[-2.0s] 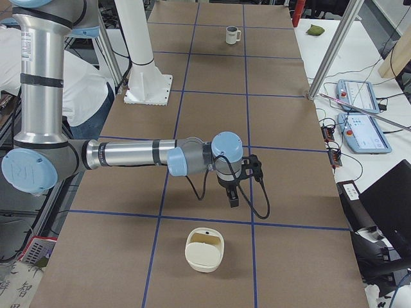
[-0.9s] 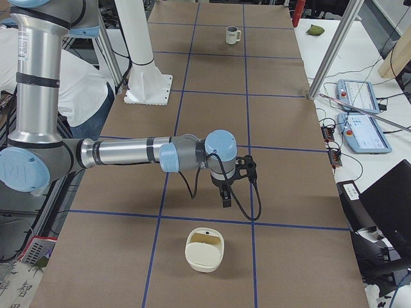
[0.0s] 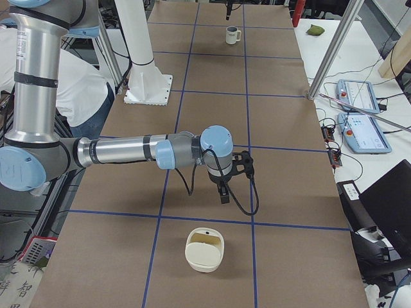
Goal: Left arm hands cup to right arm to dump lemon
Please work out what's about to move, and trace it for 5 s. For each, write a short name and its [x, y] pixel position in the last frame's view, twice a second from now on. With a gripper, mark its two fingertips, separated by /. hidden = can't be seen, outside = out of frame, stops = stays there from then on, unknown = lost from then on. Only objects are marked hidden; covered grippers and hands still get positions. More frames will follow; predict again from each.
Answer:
white mug: [232, 35] [232, 35] [232, 35] [233, 35] [235, 37] [239, 35] [242, 36] [241, 41] [240, 46] [241, 50] [243, 53]
robot's left gripper: [228, 19]/[227, 24] [232, 24]/[231, 29] [231, 28]/[231, 34] [231, 33]/[231, 35] [233, 35]/[233, 35] [237, 31]/[237, 31] [240, 34]/[240, 34] [237, 40]/[237, 41] [236, 43]/[237, 43] [237, 48]/[237, 48] [238, 50]/[238, 50]
robot's right gripper: [220, 177]/[225, 199] [219, 176]/[224, 198] [219, 176]/[223, 198] [219, 176]/[223, 197] [220, 171]/[226, 192] [222, 160]/[230, 181] [236, 142]/[246, 161] [249, 127]/[261, 142] [248, 111]/[257, 124] [242, 96]/[251, 107] [235, 81]/[243, 91]

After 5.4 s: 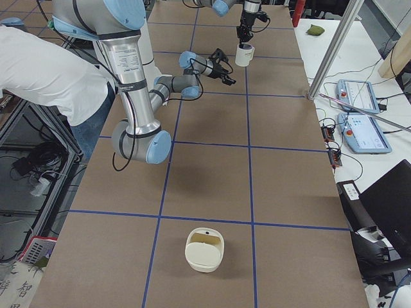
white mug: [244, 55] [243, 57] [240, 60] [236, 62] [233, 63] [232, 63] [230, 64] stops
robot's left gripper: [240, 51]/[240, 51] [239, 53]/[240, 53] [234, 56]/[234, 57] [231, 57]/[231, 58] [228, 59]/[228, 60] [227, 60]/[227, 60] [224, 60]/[224, 60] [222, 61]/[223, 61] [222, 61]/[223, 62] [222, 53]/[230, 59] [230, 41]/[239, 45]
robot's right gripper: [228, 74]/[235, 83] [225, 68]/[231, 78] stops

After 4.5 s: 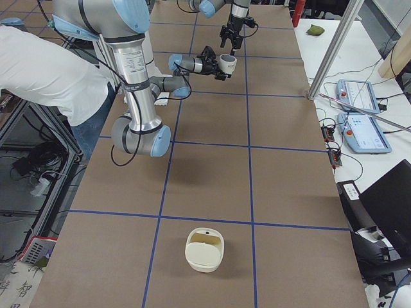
white mug: [227, 64] [228, 64] [233, 69] [239, 75] [237, 87] [231, 112] [224, 140] [217, 164] [210, 185] [209, 195] [207, 205]
yellow-green lemon: hidden hidden hidden hidden hidden hidden [222, 149] [216, 165] [209, 185] hidden hidden
robot's left gripper: [222, 51]/[230, 58] [231, 40]/[240, 44] [242, 27]/[250, 28] [246, 20]/[253, 20] [245, 23]/[252, 24] [244, 27]/[251, 29] stops
robot's right gripper: [225, 68]/[231, 76] [226, 66]/[232, 76] [232, 73]/[238, 85] [238, 76]/[244, 88] [237, 86]/[243, 99] [234, 104]/[239, 119] [228, 132]/[231, 150] [219, 162]/[221, 182] [215, 173]/[216, 193] [214, 184]/[213, 204] [213, 193]/[210, 210]

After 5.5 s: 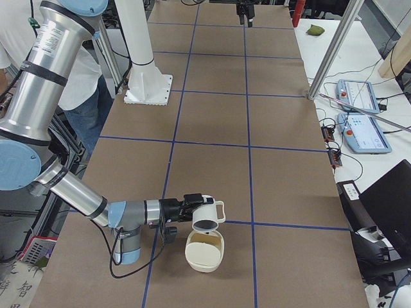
white mug: [206, 215] [205, 215] [203, 216] [202, 217] [204, 220] [205, 222] [204, 223] [204, 222] [206, 217] [214, 204] [238, 183]
robot's right gripper: [214, 201]/[208, 212] [213, 200]/[207, 207] [214, 202]/[208, 207] [211, 208]/[205, 210] [213, 212]/[207, 212] [215, 215]/[209, 211] [215, 217]/[209, 210] [214, 219]/[207, 210] [216, 215]/[208, 204] [222, 196]/[213, 194] [245, 172]/[235, 178]

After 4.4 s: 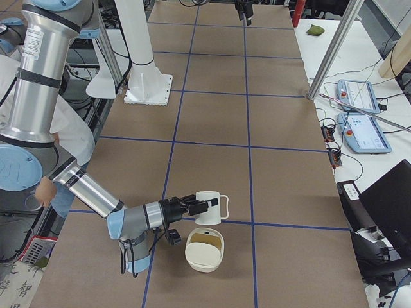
white mug: [209, 208] [233, 187] [256, 167] [271, 147] [267, 124] [264, 101] [260, 79] [249, 76] [242, 72] [238, 67] [238, 65]
robot's left gripper: [242, 23]/[249, 28] [241, 24]/[248, 29] [239, 28]/[245, 33] [236, 31]/[242, 37] [234, 33]/[240, 39] [236, 35]/[242, 41] [237, 37]/[243, 43] [238, 38]/[244, 44] [240, 41]/[247, 47] [239, 48]/[246, 54] [236, 49]/[245, 56]
robot's right gripper: [219, 200]/[211, 196] [240, 177]/[230, 182] [265, 155]/[253, 164] [279, 132]/[268, 146] [280, 109]/[274, 126] [269, 94]/[268, 111] [259, 79]/[260, 93] [250, 76]/[253, 87] [239, 76]/[242, 86] [236, 71]/[240, 80] [236, 69]/[240, 77]

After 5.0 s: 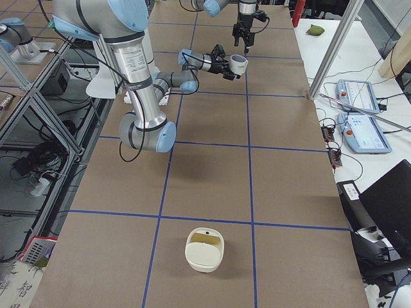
white mug: [238, 65] [238, 64] [239, 64] [239, 64] [239, 64] [239, 64] [238, 64] [237, 64] [237, 63] [240, 59] [244, 55]
robot's left gripper: [236, 49]/[245, 56] [234, 51]/[243, 58] [231, 54]/[239, 60] [229, 56]/[236, 61] [229, 58]/[234, 62] [228, 58]/[232, 62] [228, 59]/[232, 62] [228, 60]/[231, 62] [229, 61]/[229, 61] [229, 59]/[230, 60] [235, 53]/[236, 54]

